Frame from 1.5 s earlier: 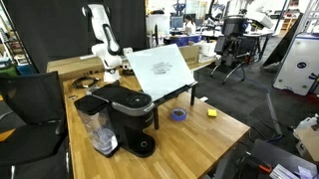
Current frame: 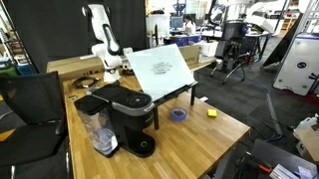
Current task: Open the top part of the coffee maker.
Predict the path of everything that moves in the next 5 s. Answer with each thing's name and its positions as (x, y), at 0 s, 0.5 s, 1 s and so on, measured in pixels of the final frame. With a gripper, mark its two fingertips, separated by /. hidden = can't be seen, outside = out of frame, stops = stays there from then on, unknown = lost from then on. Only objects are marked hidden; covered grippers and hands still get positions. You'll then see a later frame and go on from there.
gripper: (229, 69)/(219, 70) (238, 90)/(225, 90) (241, 96)/(221, 96) (226, 98)/(206, 97) (213, 101)/(193, 100) (210, 105)/(190, 101) (204, 104)/(185, 97) (191, 98)/(173, 90) (182, 99)/(163, 90) (175, 103)/(156, 94) (173, 106)/(154, 96)

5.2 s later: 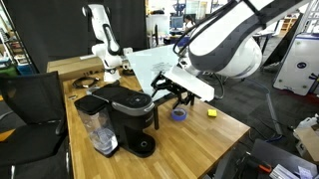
gripper: (172, 106)/(153, 96) (170, 106)/(151, 96) (170, 105)/(152, 96) (170, 105)/(151, 95) (170, 105)/(152, 96) (177, 112)/(158, 102) (172, 111)/(154, 99) (167, 107)/(149, 93) (169, 108)/(153, 94) (166, 105)/(150, 91) (162, 105)/(147, 91)

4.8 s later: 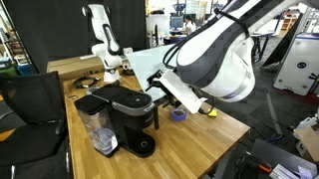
coffee maker lid with silver handle: (132, 102) (132, 102) (132, 102) (132, 102) (132, 102) (131, 102) (128, 100) (123, 96) (115, 89) stops
gripper: (163, 104)/(148, 90) (162, 106)/(146, 92) (158, 100)/(144, 86) (157, 105)/(142, 91) (153, 109)/(138, 95) (150, 105)/(136, 91) (147, 103)/(132, 88) (142, 96)/(128, 80) (140, 88)/(126, 70) (143, 101)/(128, 84) (151, 107)/(133, 95)

